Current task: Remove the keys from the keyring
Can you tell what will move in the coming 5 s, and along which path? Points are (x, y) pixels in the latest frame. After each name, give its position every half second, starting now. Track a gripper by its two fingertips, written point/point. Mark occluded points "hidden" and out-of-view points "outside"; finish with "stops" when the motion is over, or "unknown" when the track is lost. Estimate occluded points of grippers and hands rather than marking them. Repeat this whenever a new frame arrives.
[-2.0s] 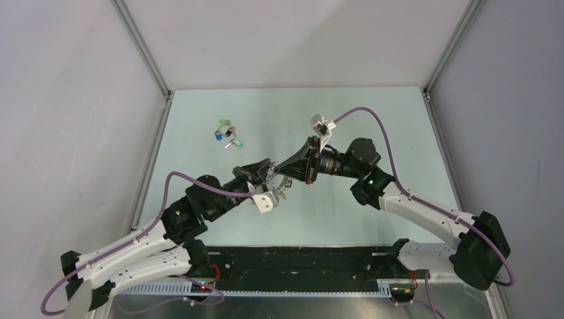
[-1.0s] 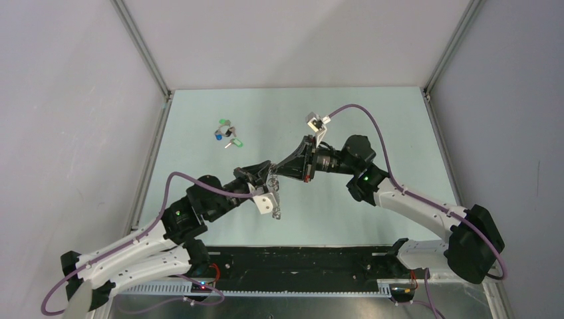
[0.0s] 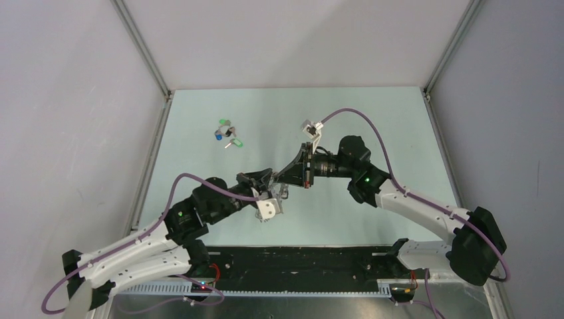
large metal keyring with tagged keys: (272, 197) (271, 198) (272, 184) (273, 170) (277, 173) (274, 169) (285, 182) stops
robot's left gripper: (271, 170)/(271, 170) (272, 170)/(272, 170) (274, 163)/(274, 163) (269, 145)/(269, 145) (267, 144)/(267, 144) (269, 146)/(269, 146) (278, 156)/(278, 156) stops
robot's right gripper: (274, 179)/(274, 179) (274, 183)/(274, 183) (283, 176)/(283, 176) (295, 189)/(295, 189) (296, 179)/(305, 162) (310, 157)/(320, 145) (296, 163)/(300, 154) (287, 169)/(289, 160) (283, 165)/(283, 165) (287, 164)/(287, 164) (289, 161)/(289, 161)

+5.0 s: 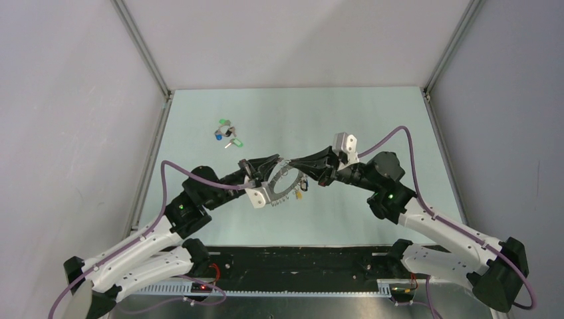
robot's right gripper: (289, 161)/(289, 161) (291, 156)/(291, 156) (289, 158)/(289, 158) (287, 169)/(287, 169) (284, 171)/(284, 171) (282, 176)/(282, 176) (277, 179)/(277, 179) (277, 178)/(277, 178) (278, 170)/(278, 170) (276, 170)/(276, 170) (287, 170)/(290, 166)

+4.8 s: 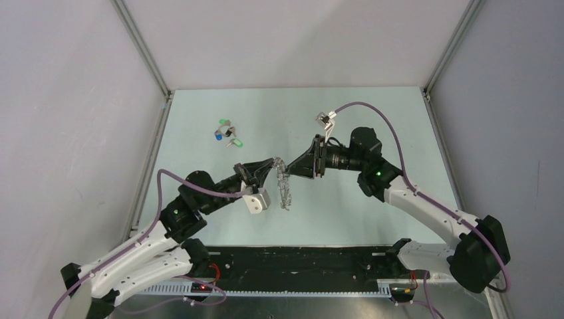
robot's right gripper: (285, 170)/(287, 167) (283, 176)/(285, 169) (280, 168)/(282, 162) (278, 168)/(278, 168) (286, 160)/(286, 160) (284, 167)/(287, 159) (281, 171)/(283, 165) (279, 171)/(279, 167) (279, 167)/(279, 167) (287, 155)/(287, 155) (285, 150)/(285, 150)

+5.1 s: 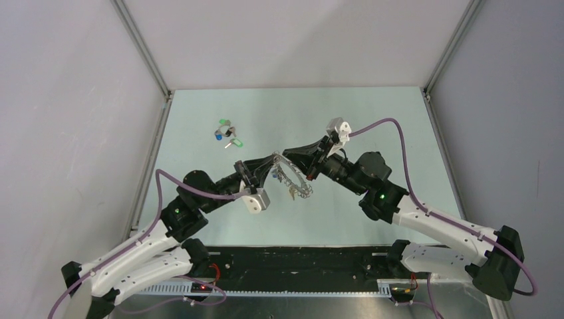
large metal keyring with tagged keys: (292, 176) (287, 175) (286, 180) (289, 180) (292, 186) (287, 196) (281, 193) (288, 196) stops
robot's left gripper: (277, 159)/(277, 159) (277, 159)/(277, 159) (277, 164)/(277, 164) (280, 165)/(280, 165) (283, 170)/(283, 170) stops
robot's right gripper: (285, 149)/(285, 149) (286, 152)/(286, 152) (283, 154)/(283, 154) (287, 156)/(287, 156) (293, 155)/(297, 157) (298, 170)/(305, 163) (289, 189)/(294, 177) (288, 190)/(295, 175) (285, 189)/(291, 177) (278, 187)/(285, 177) (276, 186)/(285, 174)

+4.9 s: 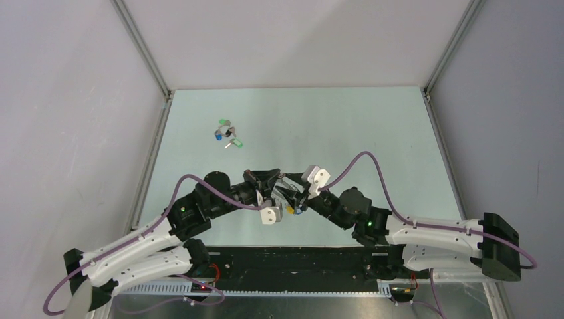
large metal keyring with tagged keys: (287, 192) (286, 191) (284, 189) (283, 193) (288, 189) (282, 182) (279, 192) (274, 191) (279, 192) (279, 197) (291, 197)
robot's left gripper: (280, 173)/(280, 173) (280, 173)/(280, 173) (280, 173)/(280, 173) (280, 173)/(280, 173) (281, 170)/(281, 170) (279, 160)/(279, 160) (278, 170)/(278, 170) stops
robot's right gripper: (276, 185)/(284, 174) (286, 190)/(298, 174) (298, 177)/(310, 164) (294, 185)/(302, 170) (284, 190)/(291, 176) (301, 178)/(309, 165) (292, 179)/(297, 168) (281, 182)/(286, 171) (279, 181)/(283, 171) (282, 176)/(282, 174) (288, 175)/(288, 175)

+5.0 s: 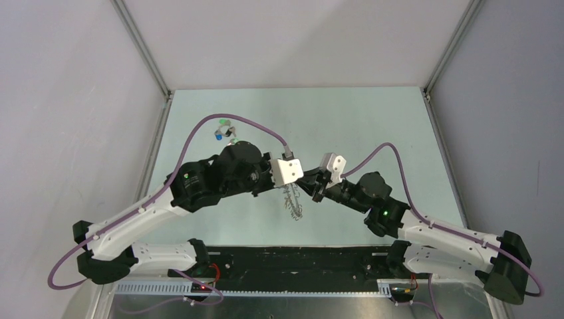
large metal keyring with tagged keys: (292, 197) (292, 193) (288, 195) (282, 189) (286, 186) (283, 178) (282, 170) (271, 163) (275, 160) (286, 164) (290, 164)
robot's left gripper: (277, 173)/(277, 173) (283, 173)/(283, 173) (283, 176)/(283, 176) (283, 174)/(283, 174) (285, 172)/(285, 172) (283, 166)/(283, 166) (277, 159)/(277, 159) (276, 153)/(276, 153) (270, 148)/(270, 148) (276, 153)/(276, 153) (279, 153)/(279, 153)
robot's right gripper: (288, 175)/(288, 175) (299, 166)/(299, 166) (311, 166)/(316, 158) (300, 186)/(304, 178) (297, 191)/(300, 184) (290, 169)/(294, 162) (283, 158)/(285, 154) (278, 149)/(279, 148) (280, 149)/(280, 149) (284, 153)/(284, 153) (287, 154)/(288, 151)

